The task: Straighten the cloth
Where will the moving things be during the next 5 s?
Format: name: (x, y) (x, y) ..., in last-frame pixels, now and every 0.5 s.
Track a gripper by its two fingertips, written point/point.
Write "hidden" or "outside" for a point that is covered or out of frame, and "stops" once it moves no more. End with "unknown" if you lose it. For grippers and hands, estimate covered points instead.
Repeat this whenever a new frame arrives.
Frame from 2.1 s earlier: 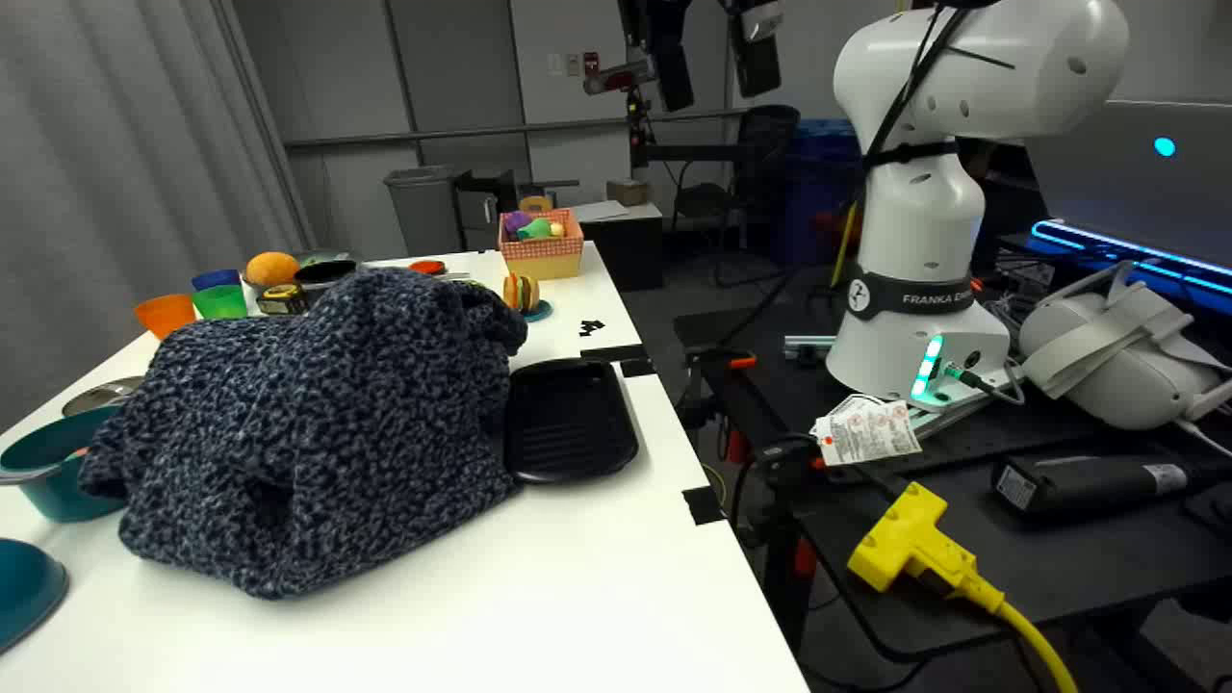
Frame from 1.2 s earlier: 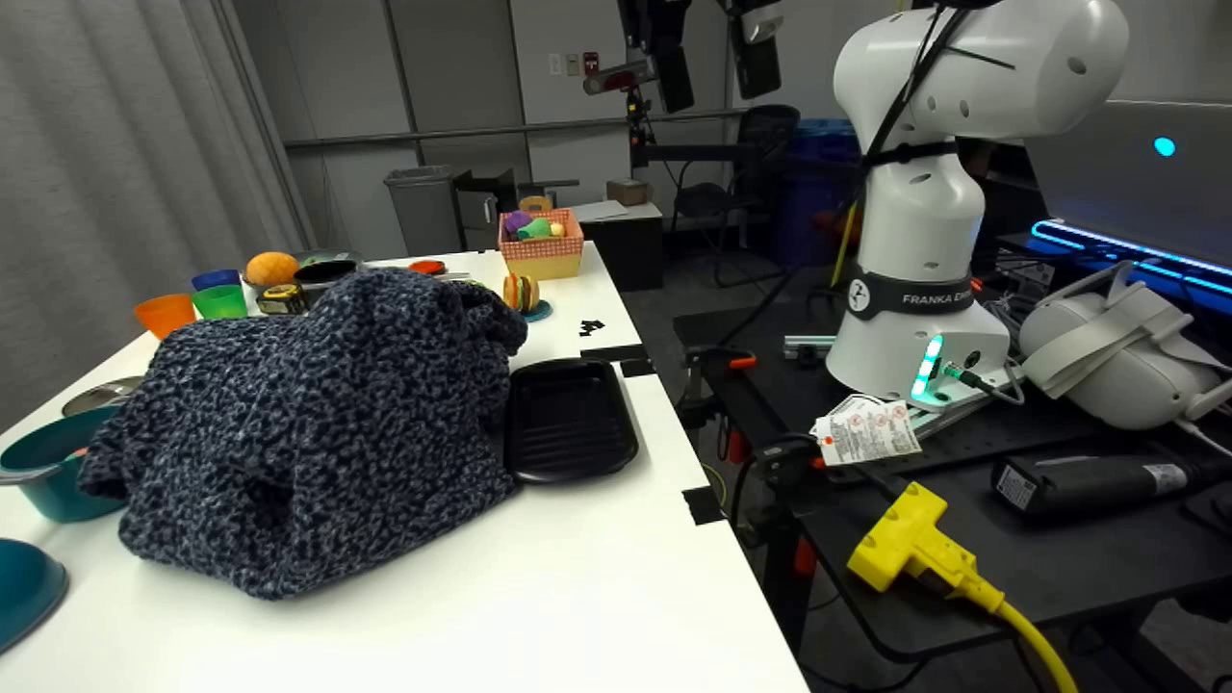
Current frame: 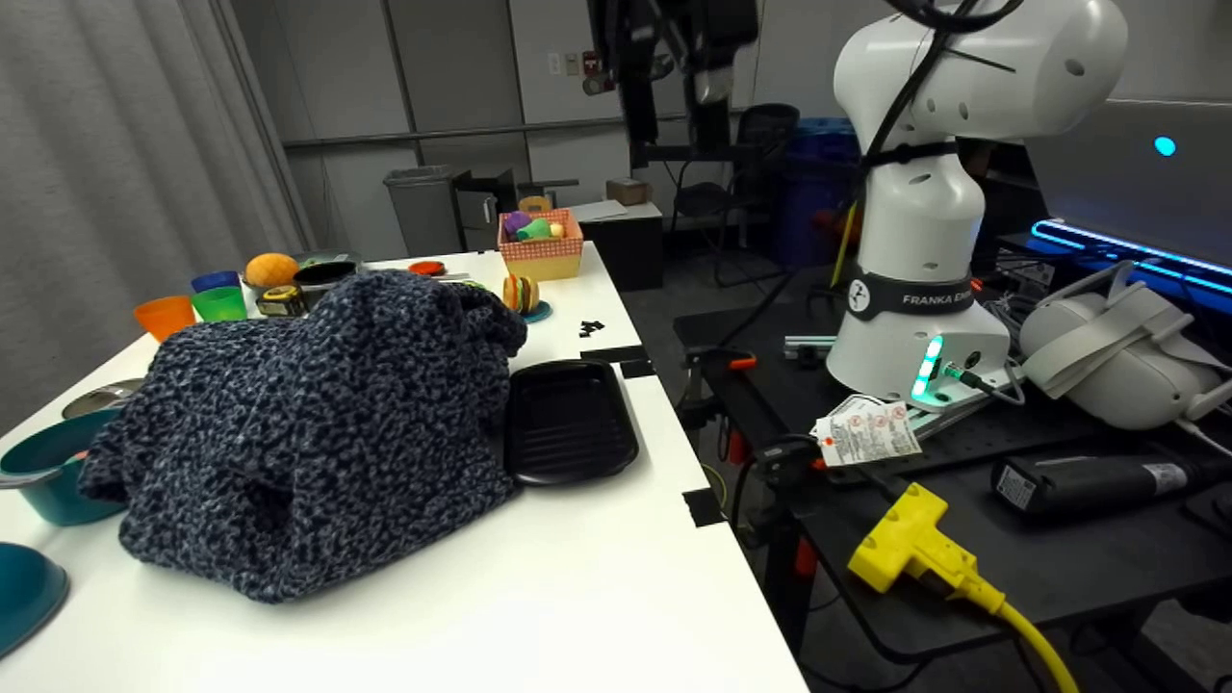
gripper: (641, 140)/(701, 151) (630, 212)/(686, 246) (602, 202)/(644, 237) (525, 166)/(525, 192) (518, 164)/(514, 188) (481, 198)/(463, 223) (413, 238)/(383, 269) (396, 259)/(370, 296) (390, 294)/(375, 321) (358, 324)/(357, 327) (309, 377)/(309, 380)

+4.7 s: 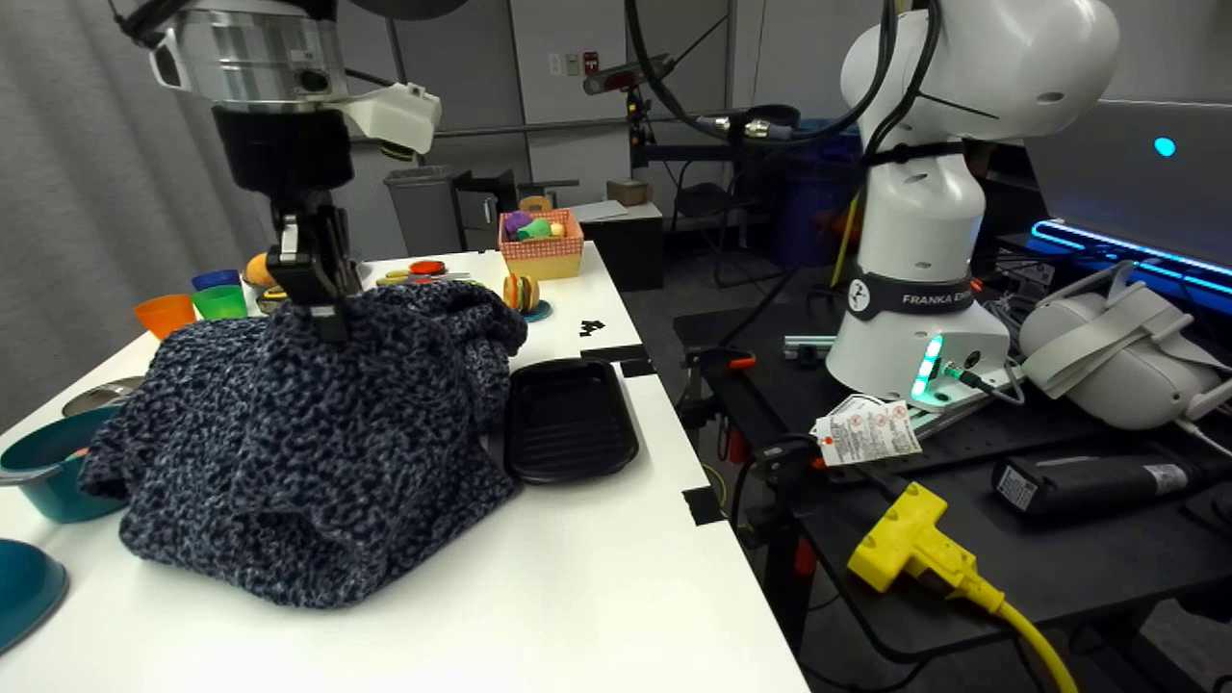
dark blue knitted cloth: (314, 437) (319, 444) (333, 462) stops
gripper: (336, 333)/(336, 335) (318, 402)/(317, 404) (372, 394)/(380, 428) (363, 306)/(368, 355) (381, 241)/(374, 277) (382, 227)/(369, 260) (406, 244)/(393, 277) (422, 266)/(409, 299) (419, 299)/(409, 323) (380, 305)/(378, 310) (294, 304)/(293, 305)

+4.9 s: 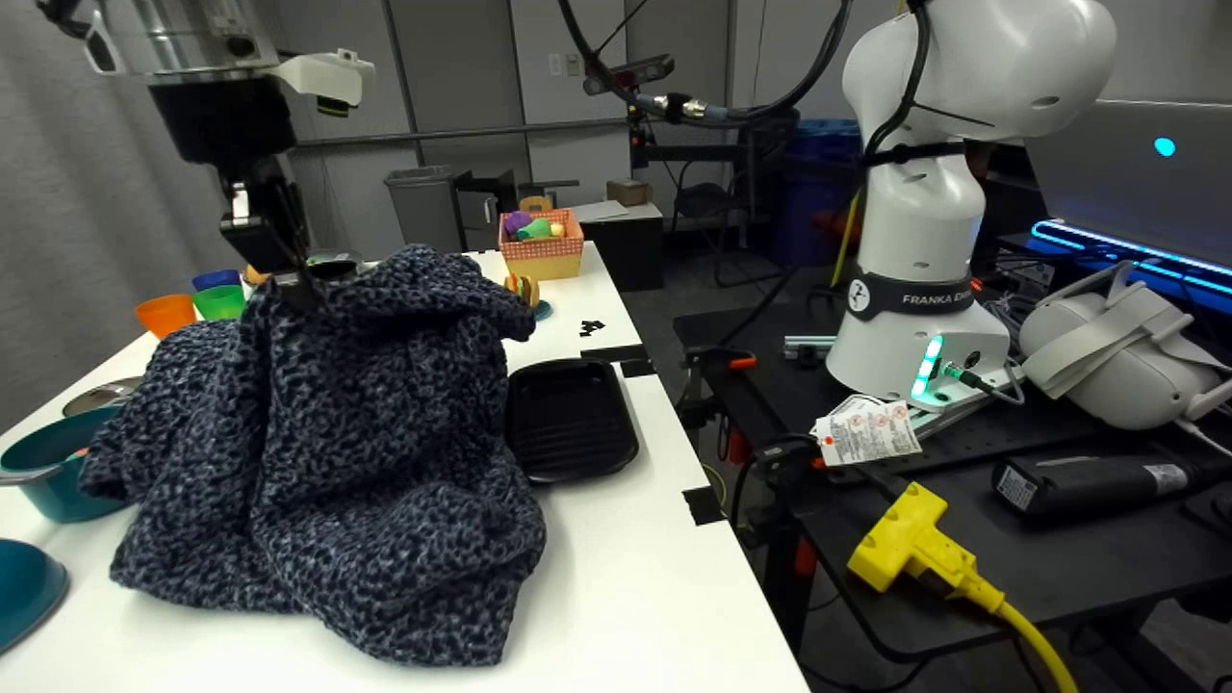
dark blue knitted cloth: (333, 456) (318, 482) (306, 507) (318, 522) stops
gripper: (307, 302)/(306, 303) (222, 329)/(221, 331) (171, 376)/(170, 378) (168, 341)/(143, 366) (254, 269)/(236, 295) (354, 286)/(343, 308) (399, 327)/(386, 352) (410, 321)/(393, 347) (395, 338)/(373, 368) (422, 378)/(403, 414) (458, 421)/(439, 461)

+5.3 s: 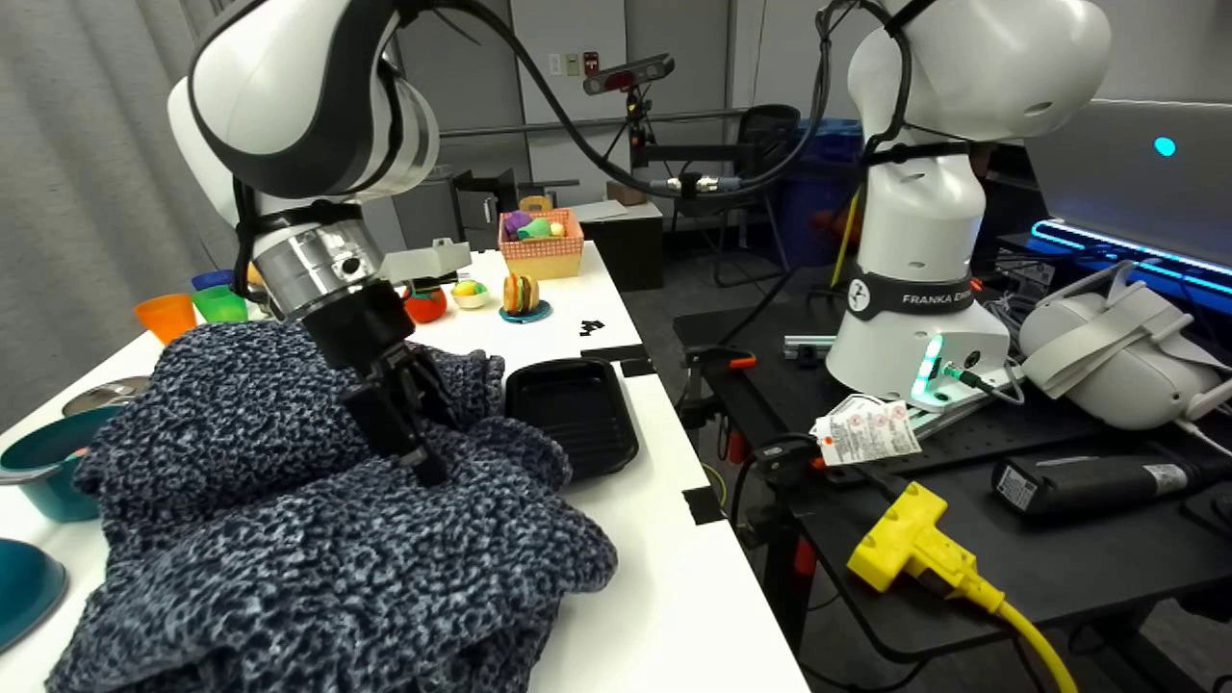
gripper: (459, 442)/(441, 477) (415, 465)/(407, 478) (315, 464)/(313, 467) (214, 435)/(212, 438) (272, 396)/(268, 432) (371, 357)/(376, 408) (499, 393)/(515, 442) (515, 431)/(520, 481) (517, 481)/(517, 508) (506, 527)/(506, 529) (401, 525)/(400, 527)

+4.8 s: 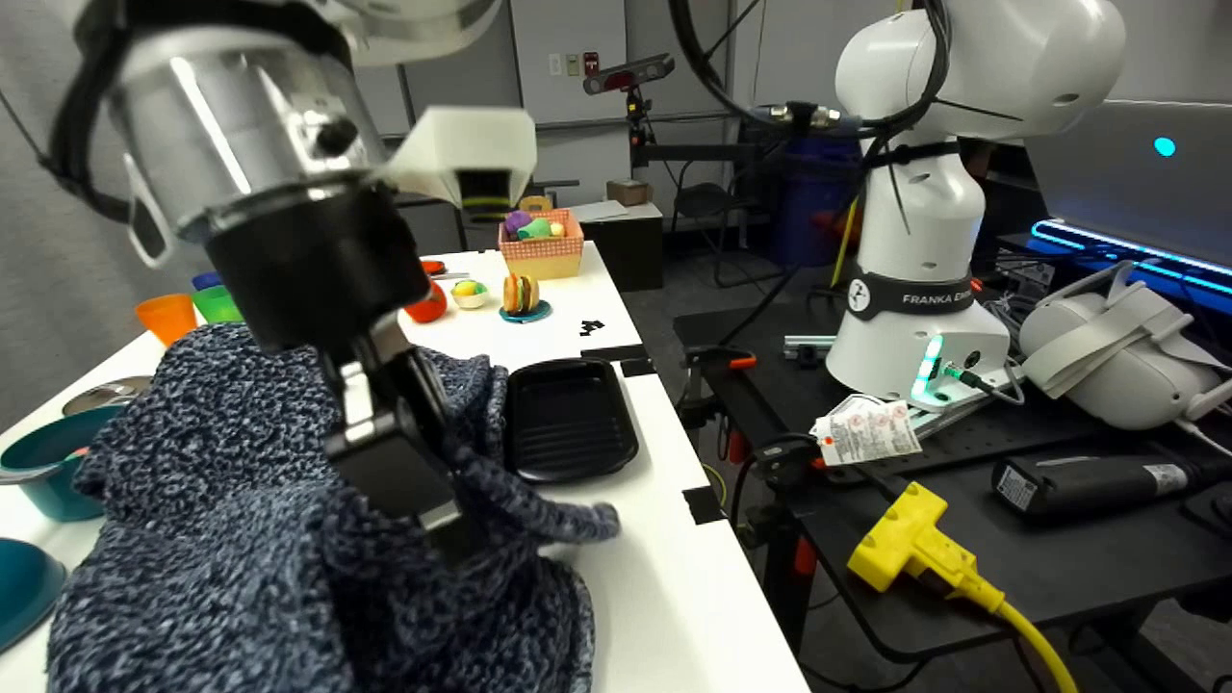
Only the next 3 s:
gripper: (470, 546)/(469, 549) (248, 432)/(243, 433) (377, 443)/(375, 445) (538, 442)/(538, 458) (532, 397)/(535, 445) (505, 316)/(505, 365) (485, 235)/(483, 271)

